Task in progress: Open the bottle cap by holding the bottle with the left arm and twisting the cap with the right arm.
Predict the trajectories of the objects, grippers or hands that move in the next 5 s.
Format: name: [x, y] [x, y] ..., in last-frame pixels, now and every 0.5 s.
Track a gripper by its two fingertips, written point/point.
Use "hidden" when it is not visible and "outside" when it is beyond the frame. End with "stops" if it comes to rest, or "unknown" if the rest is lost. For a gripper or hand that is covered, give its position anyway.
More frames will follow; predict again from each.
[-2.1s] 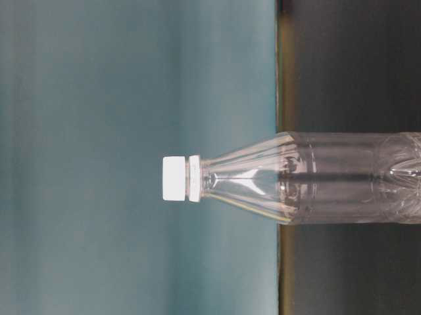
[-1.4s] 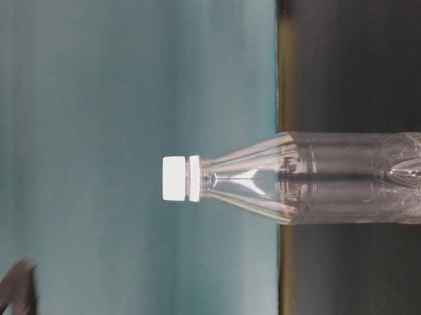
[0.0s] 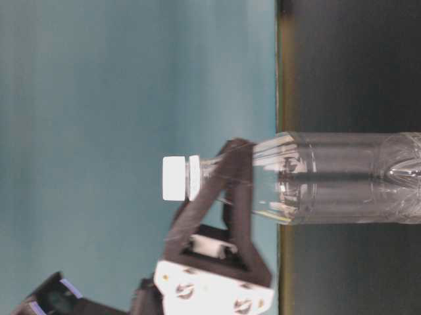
white bottle cap: [174, 179] [174, 175] [173, 164] [174, 175] [174, 180] stops
right gripper: [242, 140]/[232, 144] [310, 132]/[289, 148] [318, 123]/[293, 144] [340, 125]/[308, 150] [363, 132]/[329, 157] [374, 135]/[340, 158] [376, 135]/[342, 157] stops
left gripper: outside outside outside outside outside outside outside [75, 49]/[114, 33] [76, 131]/[104, 121] [106, 169]/[126, 163] [160, 183]/[165, 172]

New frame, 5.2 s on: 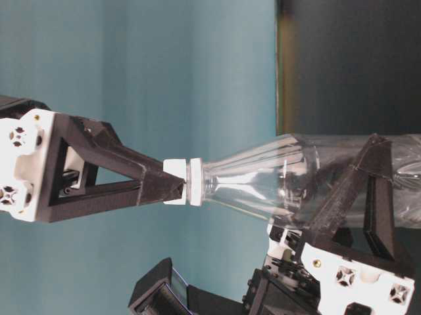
right gripper: [380, 136]/[345, 159] [380, 135]/[344, 158] [381, 135]/[344, 158] [382, 135]/[345, 159] [384, 136]/[346, 160] [385, 137]/[347, 161] [387, 137]/[348, 162] [387, 137]/[348, 162] stops
left gripper: [184, 188]/[182, 175] [185, 178]/[181, 185] [185, 171]/[177, 196] [177, 179]/[161, 212] [168, 187]/[146, 227] [125, 181]/[102, 222] [99, 175]/[83, 203] [139, 185]/[130, 185] [178, 196]/[178, 166] [187, 188]/[186, 173] [189, 175]/[183, 187]

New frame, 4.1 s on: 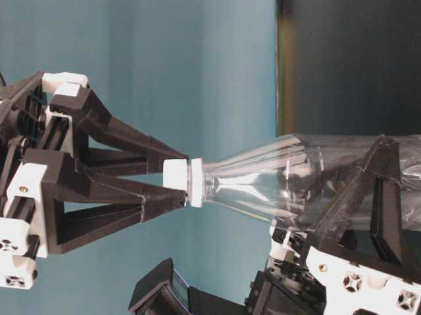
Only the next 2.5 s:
left gripper: [186, 198]/[188, 162] [188, 186]/[185, 176] [189, 173]/[182, 190] [191, 164]/[181, 198] [192, 160]/[182, 196] [193, 156]/[183, 194]

